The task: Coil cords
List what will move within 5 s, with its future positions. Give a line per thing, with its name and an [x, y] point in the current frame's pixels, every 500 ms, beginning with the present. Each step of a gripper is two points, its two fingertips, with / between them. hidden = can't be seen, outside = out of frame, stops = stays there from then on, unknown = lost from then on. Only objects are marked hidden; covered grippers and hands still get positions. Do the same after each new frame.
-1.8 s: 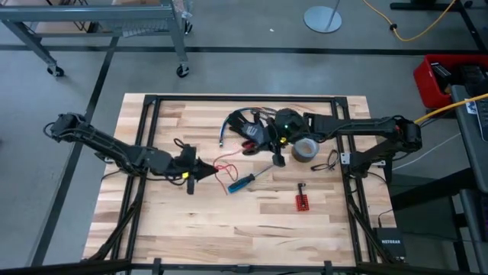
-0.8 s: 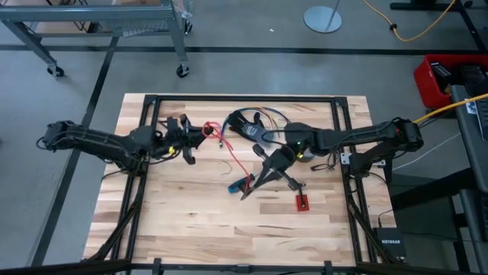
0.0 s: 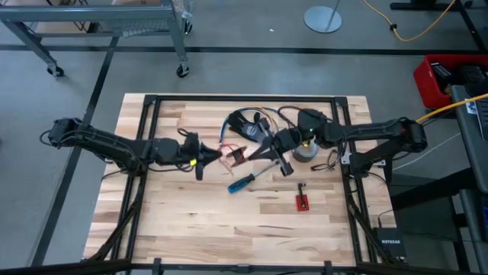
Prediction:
black spool of red wire: [237, 157] [252, 131] [257, 130] [257, 126] [252, 133] [246, 142] [242, 149] [241, 152] [240, 152] [236, 147] [229, 139]
red wire: [226, 155] [241, 149] [253, 143] [252, 146] [249, 150] [246, 154] [244, 158] [246, 158] [246, 157] [242, 156] [234, 155]
robot's left gripper: [222, 153]/[222, 154] [211, 171]/[213, 176] [210, 172]/[212, 177] [227, 153]/[229, 160] [234, 139]/[236, 146] [236, 149]/[238, 156] [233, 143]/[236, 150] [233, 146]/[235, 152] [235, 151]/[235, 152] [232, 147]/[232, 147] [222, 137]/[222, 137]
robot's right gripper: [249, 159]/[249, 159] [262, 128]/[262, 128] [272, 130]/[272, 130] [269, 128]/[269, 128] [256, 149]/[256, 149] [248, 153]/[248, 153] [249, 152]/[249, 152] [249, 155]/[249, 155] [248, 154]/[248, 154] [247, 153]/[246, 147] [245, 156]/[244, 149]

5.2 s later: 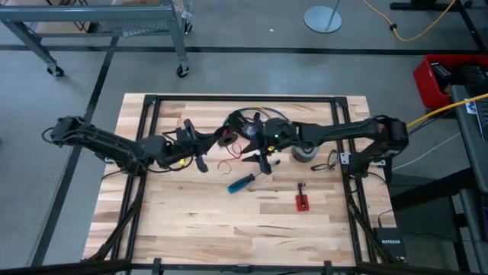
red wire: [231, 155] [228, 157] [224, 160] [222, 164] stops
robot's right gripper: [242, 160]/[242, 153] [235, 162]/[234, 155] [235, 162]/[234, 155] [230, 161]/[229, 154] [229, 156]/[229, 149] [229, 156]/[229, 149] [229, 156]/[229, 149] [228, 153]/[228, 151] [228, 152]/[228, 149] [225, 156]/[225, 150] [226, 156]/[226, 151]

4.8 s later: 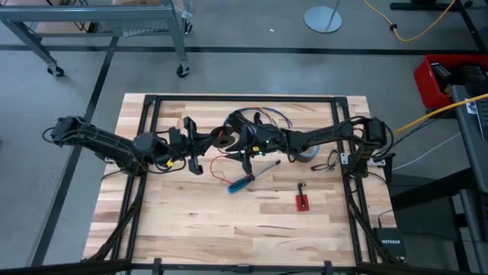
black spool of red wire: [223, 137] [223, 137] [224, 138] [226, 138] [227, 136] [226, 134] [225, 132] [224, 130] [224, 129] [226, 126] [228, 124]
red wire: [219, 163] [219, 163] [224, 159] [232, 149] [240, 136] [244, 133] [247, 131] [244, 132] [240, 139] [233, 148] [227, 155]
robot's left gripper: [218, 136]/[218, 136] [218, 136]/[218, 136] [219, 136]/[219, 136] [221, 138]/[221, 138] [221, 135]/[221, 135] [220, 133]/[220, 133] [220, 133]/[220, 133] [218, 130]/[218, 130] [217, 130]/[217, 130] [220, 131]/[220, 131] [223, 124]/[223, 124]
robot's right gripper: [225, 156]/[226, 150] [227, 154]/[227, 149] [228, 152]/[228, 152] [243, 134]/[243, 134] [253, 121]/[253, 120] [261, 118]/[261, 118] [262, 117]/[262, 116] [263, 117]/[263, 117] [260, 119]/[260, 119] [244, 129]/[244, 129] [232, 144]/[232, 144]

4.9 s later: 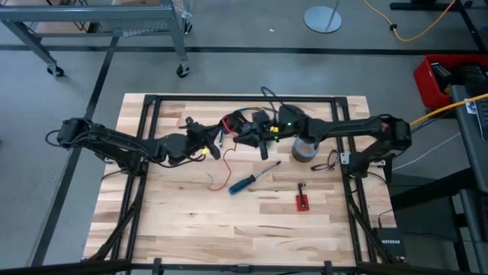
robot's right gripper: [234, 140]/[234, 140] [230, 152]/[230, 151] [230, 150]/[230, 149] [234, 145]/[234, 145] [235, 144]/[236, 142] [237, 142]/[238, 139] [245, 159]/[246, 156] [247, 148]/[249, 144] [249, 158]/[249, 156] [246, 166]/[245, 163] [241, 163]/[241, 159]

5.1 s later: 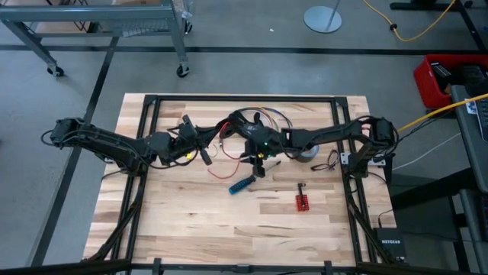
black spool of red wire: [224, 128] [224, 128] [224, 128] [226, 133] [227, 140] [224, 139] [223, 138] [221, 139] [217, 141] stops
red wire: [228, 157] [228, 157] [228, 157] [231, 154] [233, 152] [233, 141] [234, 136] [235, 135] [235, 136] [233, 134] [229, 133]
robot's left gripper: [220, 127]/[220, 127] [220, 127]/[220, 127] [220, 127]/[220, 127] [221, 129]/[221, 129] [221, 138]/[221, 138] [217, 138]/[217, 138] [216, 137]/[216, 137] [213, 139]/[213, 139] [210, 140]/[210, 140] stops
robot's right gripper: [241, 162]/[241, 158] [241, 157]/[242, 152] [239, 159]/[239, 156] [246, 148]/[246, 148] [248, 134]/[248, 134] [249, 129]/[249, 128] [254, 124]/[254, 124] [253, 121]/[253, 120] [251, 128]/[251, 128] [244, 124]/[244, 124] [229, 130]/[229, 130]

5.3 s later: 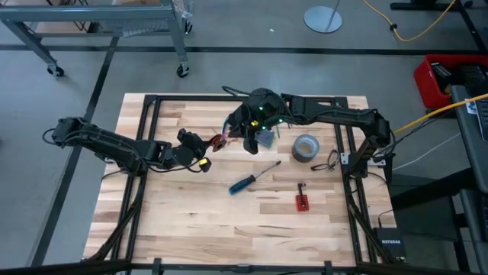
red wire: [226, 131] [223, 142] [220, 153] [222, 157] [222, 149] [223, 146] [232, 148] [241, 150] [241, 146] [241, 142] [242, 139]
robot's left gripper: [211, 142]/[211, 142] [215, 137]/[215, 137] [222, 136]/[222, 136] [223, 136]/[223, 136] [223, 138]/[223, 138] [223, 138]/[223, 138] [221, 133]/[221, 133] [218, 137]/[218, 137] [218, 144]/[218, 144] stops
robot's right gripper: [229, 136]/[229, 136] [228, 147]/[228, 147] [218, 157]/[218, 157] [222, 162]/[222, 162] [223, 143]/[223, 143] [226, 145]/[226, 145] [236, 154]/[236, 154] [258, 143]/[258, 143] [266, 126]/[266, 126] [260, 133]/[260, 132] [255, 131]/[255, 131]

